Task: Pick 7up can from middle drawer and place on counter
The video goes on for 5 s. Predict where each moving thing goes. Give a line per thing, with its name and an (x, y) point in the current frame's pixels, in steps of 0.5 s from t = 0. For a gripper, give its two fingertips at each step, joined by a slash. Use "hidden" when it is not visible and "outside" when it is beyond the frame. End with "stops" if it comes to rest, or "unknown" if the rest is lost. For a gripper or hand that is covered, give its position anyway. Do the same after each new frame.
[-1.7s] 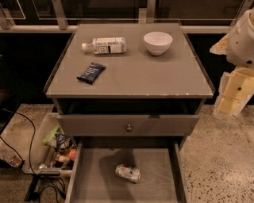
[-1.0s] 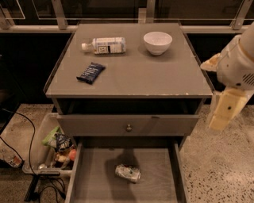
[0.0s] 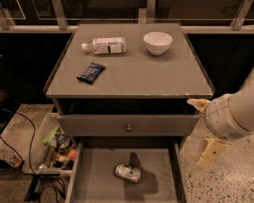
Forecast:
robot gripper: (187, 101)/(198, 166) (182, 114)/(187, 175) (176, 127)/(176, 183) (171, 138)/(166, 190) (170, 141)/(164, 191) (159, 145)/(153, 192) (150, 151)/(143, 195) (143, 155)/(136, 197) (139, 154)/(131, 194) (136, 154)/(126, 192) (134, 157)/(125, 190)

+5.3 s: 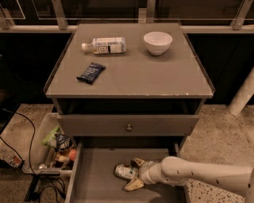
7up can: (128, 173) (128, 173) (129, 172) (131, 170) (140, 163) (153, 152) (167, 136) (170, 126) (172, 115) (173, 102) (174, 86)
robot gripper: (132, 159)/(124, 189) (132, 161)/(126, 186) (132, 162)/(127, 183) (135, 162)/(130, 180) (143, 154)/(139, 173) (155, 143)/(152, 162) (169, 127)/(166, 147) (171, 116)/(169, 137) (172, 104)/(171, 127) (174, 91)/(173, 116) (175, 74)/(174, 100)

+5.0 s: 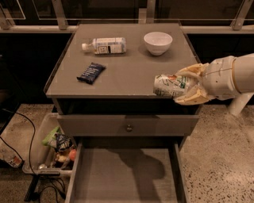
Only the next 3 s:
7up can: (174, 86) (166, 81) (157, 69) (149, 64) (142, 64) (139, 63) (140, 63)
robot gripper: (175, 74)/(174, 100) (168, 68)/(166, 94) (160, 58)/(156, 81) (152, 56)/(148, 75) (146, 56)/(141, 73) (144, 56)/(139, 72) (144, 56)/(139, 72)

